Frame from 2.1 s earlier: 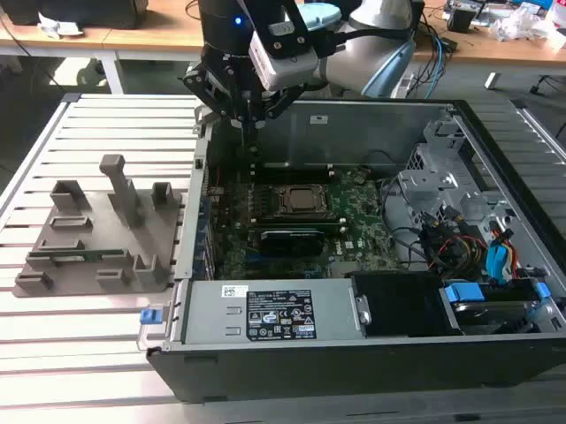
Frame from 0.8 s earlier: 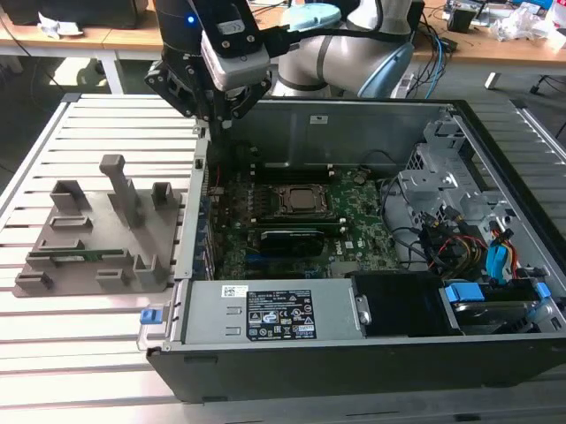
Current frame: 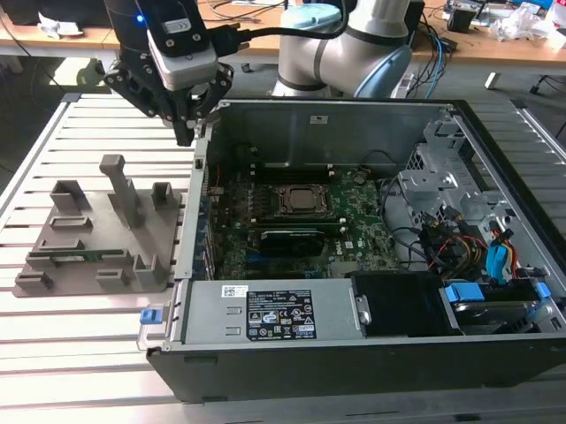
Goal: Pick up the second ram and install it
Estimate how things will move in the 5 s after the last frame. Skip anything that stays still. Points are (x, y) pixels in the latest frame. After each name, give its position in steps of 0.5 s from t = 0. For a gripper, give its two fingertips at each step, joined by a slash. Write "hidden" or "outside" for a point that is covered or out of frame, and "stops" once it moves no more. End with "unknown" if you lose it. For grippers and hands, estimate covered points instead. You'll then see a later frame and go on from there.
gripper: (188, 156)/(187, 156) (175, 156)/(175, 156) (161, 157)/(161, 157) (149, 157)/(149, 157) (138, 157)/(137, 157) (122, 158)/(121, 158) (107, 158)/(106, 158) (91, 159)/(91, 159) (76, 159)/(76, 159) (66, 159)/(65, 159) (57, 160)/(57, 160)

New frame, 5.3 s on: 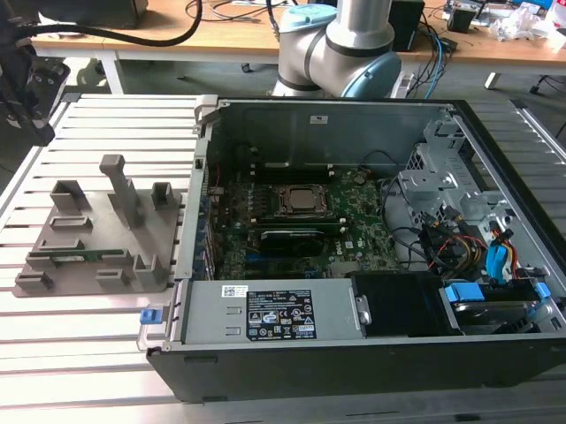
gripper: (51, 160)/(50, 160) (41, 160)/(41, 160) (34, 160)/(34, 160) (34, 160)/(34, 160) (33, 163)/(33, 163) stops

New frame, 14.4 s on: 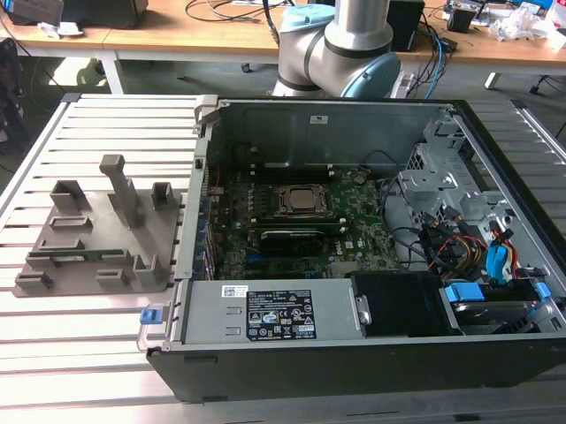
gripper: (27, 161)/(23, 169) (28, 159)/(22, 171) (32, 165)/(26, 178) (35, 170)/(30, 183) (38, 174)/(33, 187) (39, 177)/(34, 189) (41, 180)/(36, 192) (43, 182)/(38, 195) (45, 185)/(40, 197) (47, 187)/(42, 199) (48, 190)/(44, 202)

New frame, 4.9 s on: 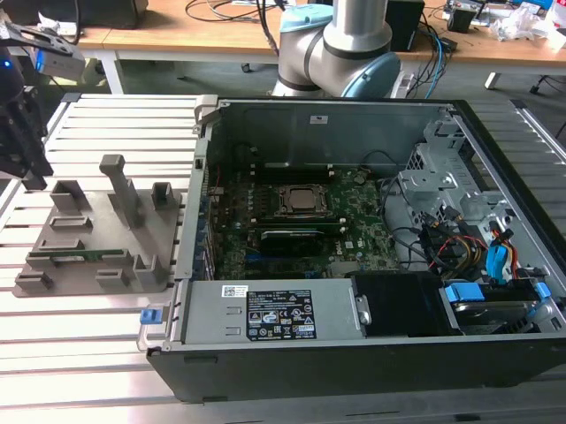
gripper: (48, 190)/(43, 202) (50, 193)/(45, 205) (51, 195)/(47, 207) (54, 198)/(49, 210) (56, 201)/(51, 213) (57, 204)/(53, 216) (58, 206)/(54, 218) (59, 208)/(55, 220) (60, 210)/(56, 222) (62, 214)/(58, 226) (66, 225)/(62, 237)

